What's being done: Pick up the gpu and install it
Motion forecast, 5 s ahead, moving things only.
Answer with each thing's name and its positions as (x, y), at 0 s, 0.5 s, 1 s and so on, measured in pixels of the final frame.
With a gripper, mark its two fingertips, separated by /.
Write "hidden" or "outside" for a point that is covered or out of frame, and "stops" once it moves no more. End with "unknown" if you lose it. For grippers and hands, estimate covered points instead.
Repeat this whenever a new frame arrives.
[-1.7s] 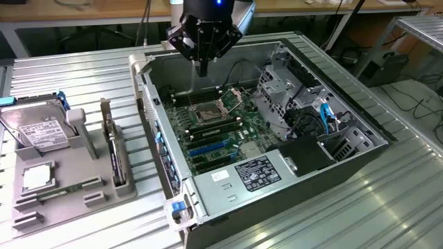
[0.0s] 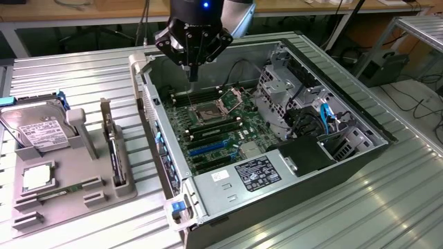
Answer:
gripper: (191, 80)/(191, 80) (184, 85)/(183, 85) (169, 91)/(169, 91) (156, 96)/(156, 96) (142, 101)/(142, 101) (129, 107)/(129, 107) (115, 113)/(115, 113) (107, 116)/(107, 116) stops

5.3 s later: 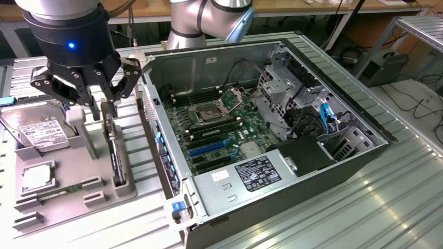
gripper: (114, 115)/(101, 117) (118, 117)/(98, 120) (119, 122)/(99, 125) (120, 126)/(100, 130) (121, 129)/(101, 133) (121, 133)/(101, 136) (120, 136)/(101, 140) (120, 139)/(102, 143) (120, 140)/(102, 144) (121, 142)/(103, 145) (122, 144)/(104, 148)

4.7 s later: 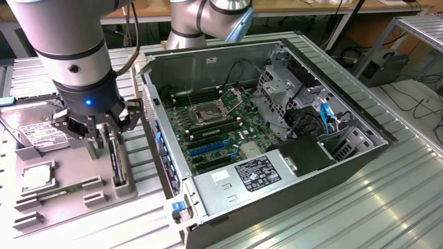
gripper: (121, 143)/(104, 146) (122, 145)/(105, 149) (123, 149)/(106, 152) (123, 151)/(106, 154) (123, 152)/(106, 155) (123, 152)/(106, 155) (123, 153)/(106, 156) (122, 153)/(105, 156) stops

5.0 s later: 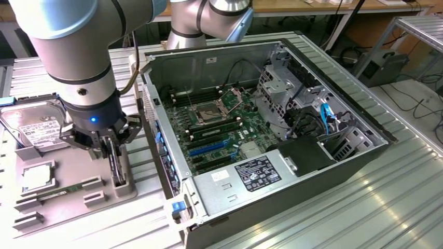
graphics card: (112, 149) (112, 149) (112, 149) (112, 149) (112, 148) (110, 143) (107, 137) (107, 128) (109, 118) (114, 107) (120, 97)
gripper: (119, 154)/(107, 156) (118, 154)/(109, 156) (117, 154)/(108, 156) (117, 154)/(109, 156) (117, 154)/(109, 156) (115, 147)/(106, 149) (112, 139)/(103, 141) (111, 130)/(102, 132) (115, 120)/(105, 122) (119, 109)/(108, 111) (123, 99)/(112, 101)

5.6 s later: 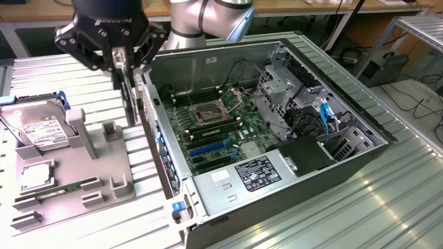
graphics card: (126, 84) (139, 77) (152, 69) (167, 70) (182, 71) (198, 71) (210, 73) (218, 76) (226, 79) (234, 82) (236, 82)
gripper: (131, 84)/(120, 86) (143, 69)/(132, 71) (157, 64)/(146, 65) (172, 62)/(162, 63) (185, 62)/(176, 63) (200, 64)/(191, 65) (215, 67)/(206, 68) (227, 71)/(219, 72) (237, 78)/(229, 79) stops

